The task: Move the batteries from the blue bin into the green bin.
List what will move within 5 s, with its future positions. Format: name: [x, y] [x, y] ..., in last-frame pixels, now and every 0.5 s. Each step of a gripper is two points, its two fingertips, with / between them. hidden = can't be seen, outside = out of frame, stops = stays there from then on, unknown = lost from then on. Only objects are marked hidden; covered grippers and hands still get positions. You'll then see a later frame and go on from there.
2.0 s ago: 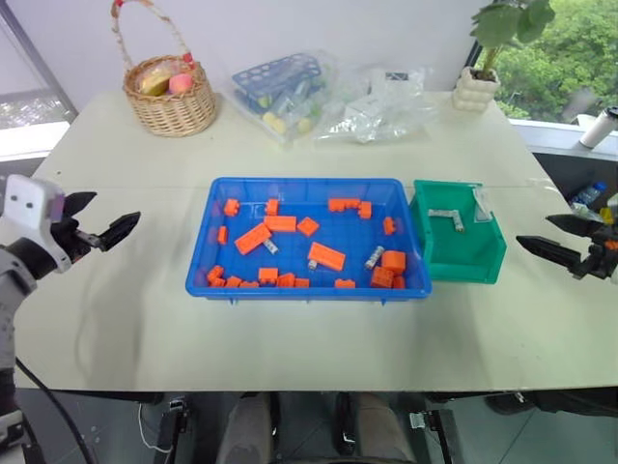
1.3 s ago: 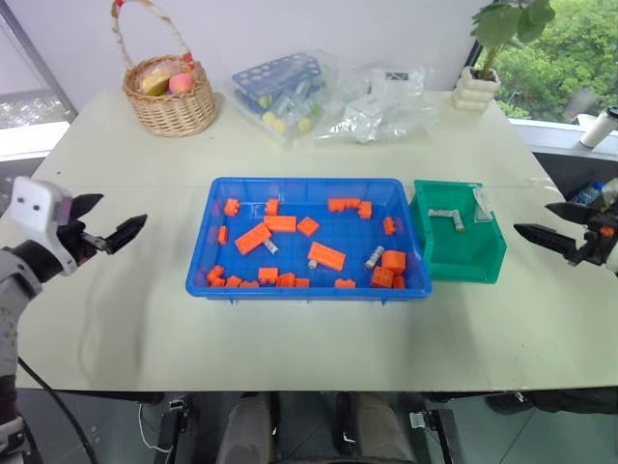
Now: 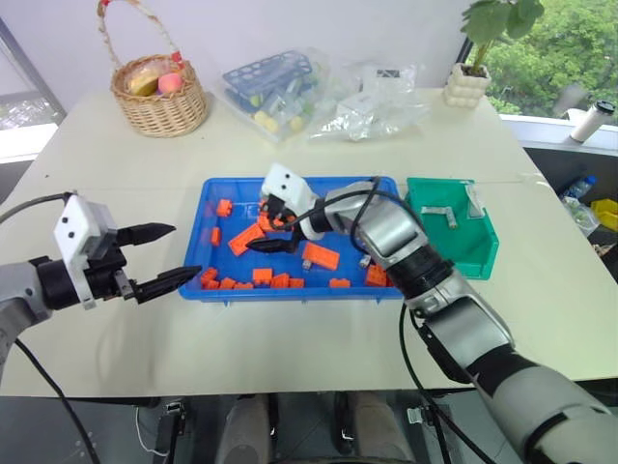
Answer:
grey battery: hidden [262, 246] [261, 246] [279, 213] [375, 211] [455, 243] [456, 243] [457, 244] [461, 246] hidden [456, 244]
long orange brick: [321, 256] [320, 256] [324, 259] [328, 257] [327, 257] [324, 257] [300, 237] [275, 218] [250, 238] stops
long orange brick: [246, 239] [244, 239] [244, 239] [241, 246] [240, 246] [238, 246] [239, 247] [240, 247] [238, 249] stops
left gripper: [177, 228]/[203, 268] [190, 222]/[215, 261] [192, 212]/[217, 250] [210, 218]/[232, 257] [226, 217]/[247, 257] [238, 210]/[258, 251] [238, 206]/[259, 247] [239, 202]/[260, 243] [242, 200]/[263, 241] [248, 197]/[268, 239] [255, 203]/[273, 245]
right gripper: [259, 212]/[245, 246] [266, 230]/[256, 262] [262, 238]/[259, 251] [282, 214]/[282, 221] [358, 183]/[349, 199] [409, 178]/[391, 204] [350, 189]/[336, 210] [291, 200]/[282, 217] [279, 211]/[267, 237] [316, 234]/[296, 264] [319, 235]/[303, 260]

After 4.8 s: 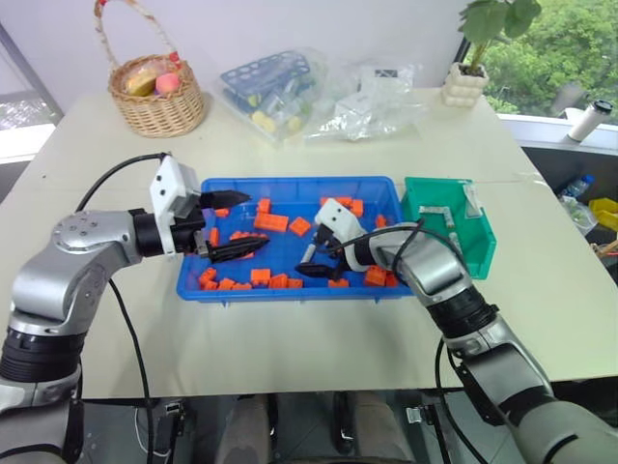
grey battery: [308, 255] [328, 237] hidden hidden hidden hidden [445, 236] stops
grey battery: hidden [369, 257] [371, 258] [372, 258] [375, 258] [376, 258] [375, 257] [373, 257] [371, 255] [367, 250] [379, 222]
left gripper: [251, 197]/[270, 239] [262, 211]/[276, 255] [267, 214]/[279, 259] [272, 217]/[282, 262] [272, 218]/[282, 263] [273, 213]/[284, 260] [277, 215]/[287, 261] [272, 218]/[283, 263] [267, 217]/[280, 262] [267, 215]/[281, 260] [264, 213]/[278, 257]
right gripper: [313, 239]/[295, 268] [329, 230]/[316, 247] [349, 224]/[332, 247] [370, 218]/[348, 246] [370, 235]/[352, 263] [367, 238]/[352, 265] [369, 231]/[360, 257] [361, 232]/[378, 259] [355, 239]/[380, 262] [361, 241]/[375, 255] [380, 217]/[382, 226]

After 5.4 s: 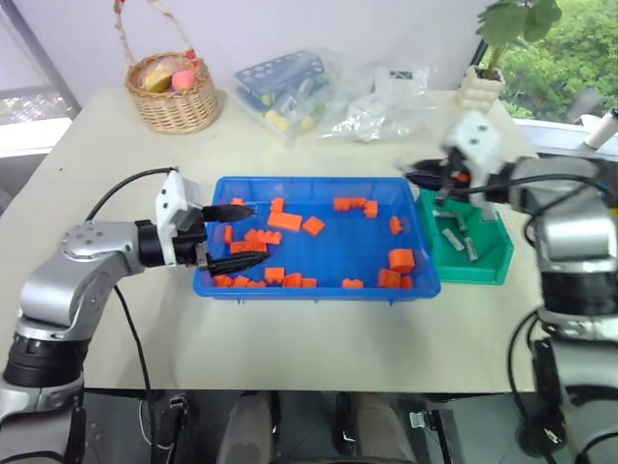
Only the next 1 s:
grey battery: [409, 171] [460, 210] [455, 219]
left gripper: [256, 211]/[271, 254] [244, 200]/[261, 239] [175, 208]/[199, 242]
right gripper: [410, 166]/[404, 175] [480, 188]/[458, 205] [533, 231]/[516, 250]

